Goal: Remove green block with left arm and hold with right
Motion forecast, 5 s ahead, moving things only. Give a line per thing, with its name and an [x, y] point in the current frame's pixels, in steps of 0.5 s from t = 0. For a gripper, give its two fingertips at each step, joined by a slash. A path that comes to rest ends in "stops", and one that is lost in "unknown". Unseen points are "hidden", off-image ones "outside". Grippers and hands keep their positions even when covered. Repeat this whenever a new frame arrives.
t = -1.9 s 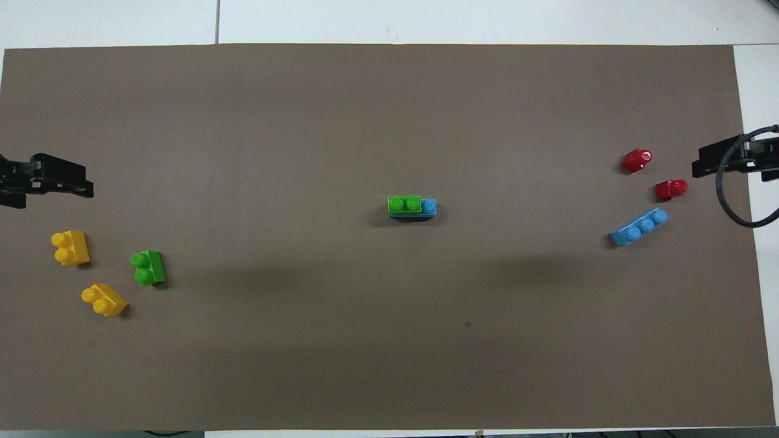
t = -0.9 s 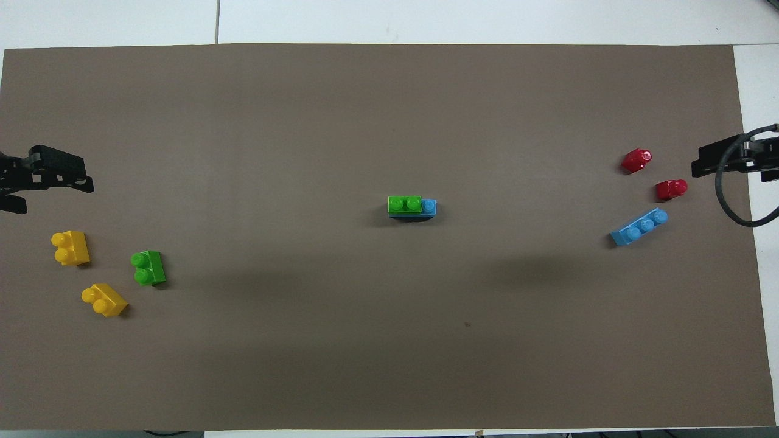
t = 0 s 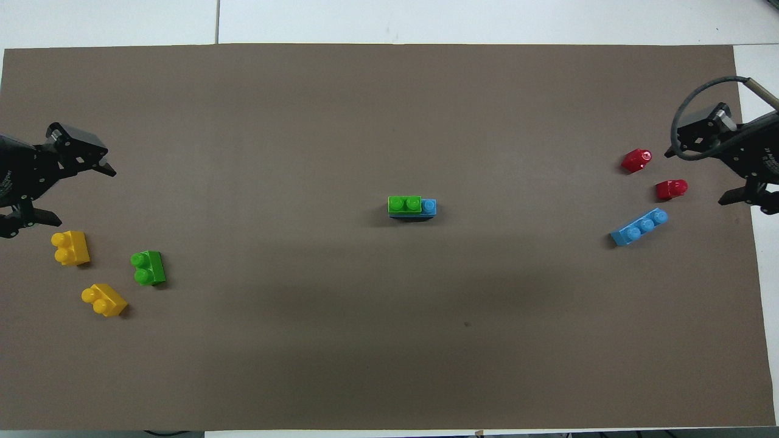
robot's left gripper: [107, 168]/[61, 219] [132, 157]/[111, 220] [223, 171]/[214, 234] [280, 190]/[280, 251] [327, 193]/[332, 247] [351, 188]/[359, 239] [364, 186]/[374, 235] [380, 186]/[391, 231] [387, 184]/[398, 228] stops
robot's right gripper: [696, 202]/[653, 153] [619, 209]/[598, 151] [567, 201]/[556, 146] [514, 205]/[507, 155] [477, 216]/[472, 168] [460, 221]/[458, 176] [439, 219]/[438, 176] [428, 221]/[428, 179] [426, 219]/[427, 181] [426, 204]/[426, 189] [426, 203]/[426, 188]

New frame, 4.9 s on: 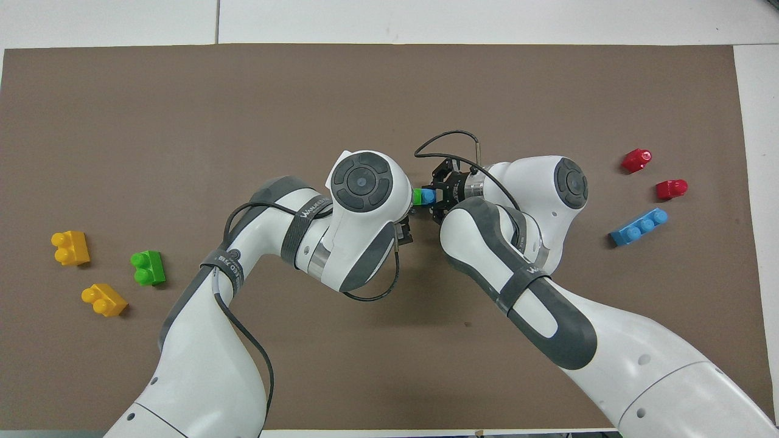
green block: [405, 196] [406, 196] [407, 195] [408, 195] hidden [379, 198] [330, 197] [217, 186] [172, 189] [154, 193] [157, 193]
long blue block: [413, 198] [413, 197] [413, 196] [414, 196] [414, 196] [413, 195] [418, 177] [526, 153] [583, 160] [587, 157] [599, 161]
robot's left gripper: [390, 181]/[402, 224] [389, 180]/[402, 222] [391, 181]/[404, 220] [394, 187]/[399, 203] [393, 187]/[398, 204] [365, 194]/[370, 213] [300, 187]/[302, 206] [211, 174]/[207, 191] [165, 174]/[157, 190] [151, 179]/[143, 193] [155, 178]/[146, 191]
robot's right gripper: [426, 204]/[426, 188] [427, 202]/[427, 187] [427, 202]/[427, 187] [427, 202]/[427, 186] [427, 202]/[426, 186] [428, 200]/[427, 185] [443, 175]/[442, 159] [536, 157]/[533, 141] [598, 166]/[595, 150] [598, 163]/[594, 148] [612, 167]/[610, 152]

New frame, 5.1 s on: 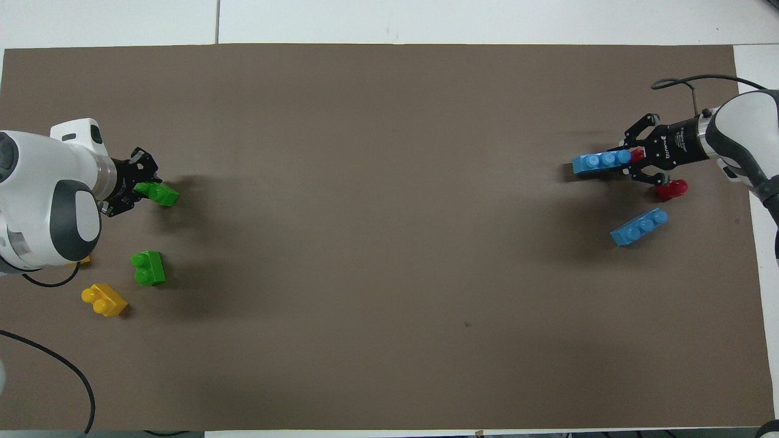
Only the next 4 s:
long blue block: [601, 162] [594, 167] [590, 168] stops
robot's left gripper: [152, 178]/[144, 192] [149, 178]/[140, 192] [153, 171]/[134, 197] [144, 152]/[116, 185] [121, 138]/[76, 160] [112, 149]/[52, 158] [88, 181]/[21, 189] stops
robot's right gripper: [612, 168]/[610, 153] [605, 173]/[602, 158] [601, 174]/[598, 159] [605, 173]/[600, 145] [633, 160]/[625, 128] [668, 149]/[645, 115] [730, 150]/[680, 123] [748, 158]/[687, 148] [755, 167]/[689, 166]

